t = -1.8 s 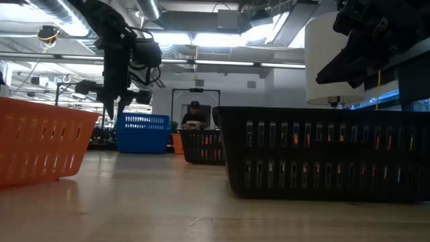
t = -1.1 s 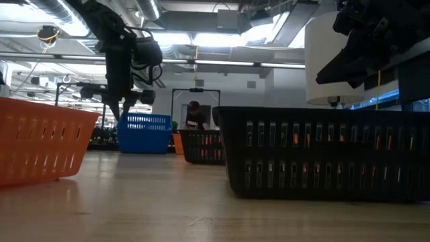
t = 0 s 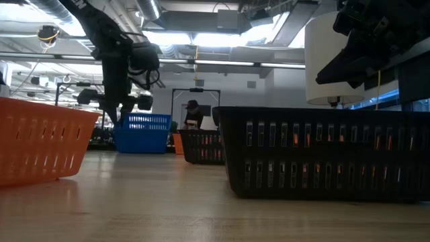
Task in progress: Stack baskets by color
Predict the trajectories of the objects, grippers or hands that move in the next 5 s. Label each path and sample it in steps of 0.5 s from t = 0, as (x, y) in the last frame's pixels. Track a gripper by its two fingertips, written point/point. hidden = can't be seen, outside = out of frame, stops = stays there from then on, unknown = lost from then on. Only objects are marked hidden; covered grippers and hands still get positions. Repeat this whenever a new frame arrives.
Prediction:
blue slotted basket: (142, 126) (144, 126) (146, 123) (148, 124) (148, 133) (148, 138) (148, 138) (148, 138) (142, 138) stops
robot's left gripper: (118, 124)/(123, 124) (120, 124)/(121, 124) (126, 109)/(126, 109) (126, 113)/(126, 113) (124, 115)/(127, 114) (128, 111)/(133, 109) (155, 117)/(157, 116) (138, 137)/(140, 137) (128, 134)/(130, 135) (156, 94)/(157, 92) (129, 37)/(128, 33)

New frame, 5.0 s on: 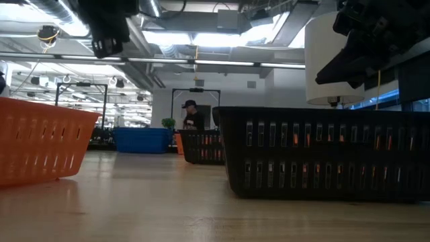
small orange basket: (339, 148) (339, 148) (339, 148) (339, 148) (337, 148) (334, 148) (309, 114) (250, 30) (222, 40) (209, 67) (202, 93)
robot's left gripper: (129, 37)/(128, 33) (128, 44)/(127, 40) (131, 47)/(131, 44) (130, 53)/(130, 51) (129, 55)/(129, 52) (129, 55)/(129, 52) (128, 55)/(128, 53) (131, 56)/(130, 54) stops
robot's right gripper: (318, 78)/(316, 82) (311, 51)/(310, 54) (321, 94)/(319, 96) (325, 114)/(324, 117) (323, 134)/(323, 136) (330, 160)/(331, 159) (305, 99)/(305, 99) (234, 19)/(234, 19) (210, 44)/(210, 44) (194, 71)/(194, 71) (198, 100)/(198, 100)

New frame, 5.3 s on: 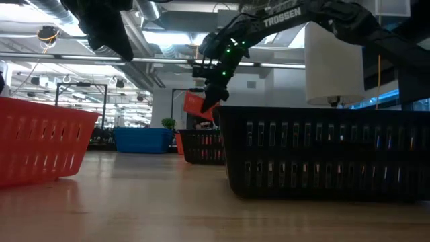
small orange basket: (202, 107) (201, 112) (200, 123) (199, 133) (197, 137) (197, 141) stops
large orange basket: (39, 141) (39, 141) (39, 141) (39, 141) (39, 141) (39, 141) (39, 141) (39, 141) (39, 141) (39, 141) (68, 142)
robot's left gripper: (133, 58)/(133, 56) (133, 58)/(133, 56) (133, 58)/(133, 56) (133, 58)/(133, 56) (133, 58)/(133, 56) (133, 58)/(133, 56) (131, 59)/(131, 57) (110, 62)/(109, 59) (39, 100)/(26, 91) (40, 110)/(18, 104) (49, 154)/(28, 156)
robot's right gripper: (202, 112)/(202, 112) (201, 116)/(201, 116) (202, 125)/(202, 125) (202, 125)/(202, 124) (193, 111)/(193, 109) (239, 104)/(241, 105) (277, 94)/(276, 96) (338, 97)/(335, 100) (348, 115)/(346, 118) (340, 114)/(338, 117) (340, 113)/(338, 117)

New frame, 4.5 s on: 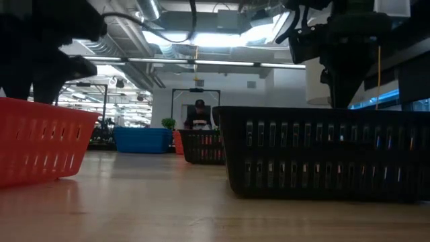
large orange basket: (39, 141) (70, 142) (100, 143) (143, 118) (191, 77) (208, 91) (204, 116) (202, 120) (200, 121) (198, 128) (198, 128)
robot's left gripper: (39, 113)/(18, 108) (55, 154)/(36, 156) (106, 152)/(104, 152) (118, 127)/(118, 127) (186, 84)/(186, 84) (202, 97)/(202, 97) (196, 118)/(196, 118) (193, 121)/(193, 121) (192, 120)/(192, 120) (192, 119)/(191, 120) (193, 113)/(191, 114)

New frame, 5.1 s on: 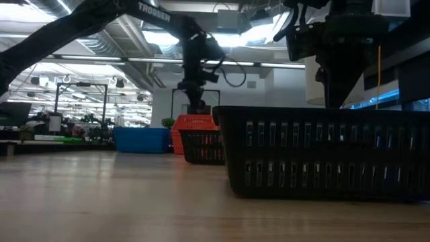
robot's left gripper: (196, 108)/(195, 109) (198, 111)/(197, 112) (198, 112)/(197, 113) (197, 116)/(196, 117) (196, 117)/(196, 117) (198, 105)/(198, 105) (192, 109)/(192, 109) (194, 108)/(194, 108) (197, 108)/(196, 108) stops

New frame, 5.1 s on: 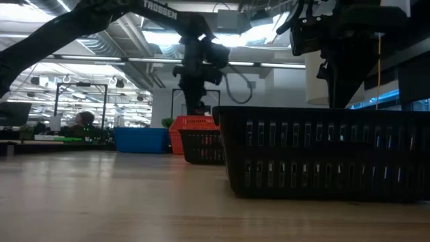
large orange basket: (196, 128) (196, 128) (196, 128) (196, 128) (196, 128) (196, 128) (196, 128) (196, 128) (198, 128) (197, 121) (196, 113)
robot's left gripper: (191, 113)/(189, 111) (175, 97)/(177, 97) (162, 111)/(165, 111) (150, 74)/(151, 74) (165, 92)/(167, 92) (170, 111)/(176, 111) (173, 116)/(179, 117) (173, 121)/(179, 122) (178, 120)/(180, 120) (186, 116)/(186, 116) (186, 90)/(186, 90)

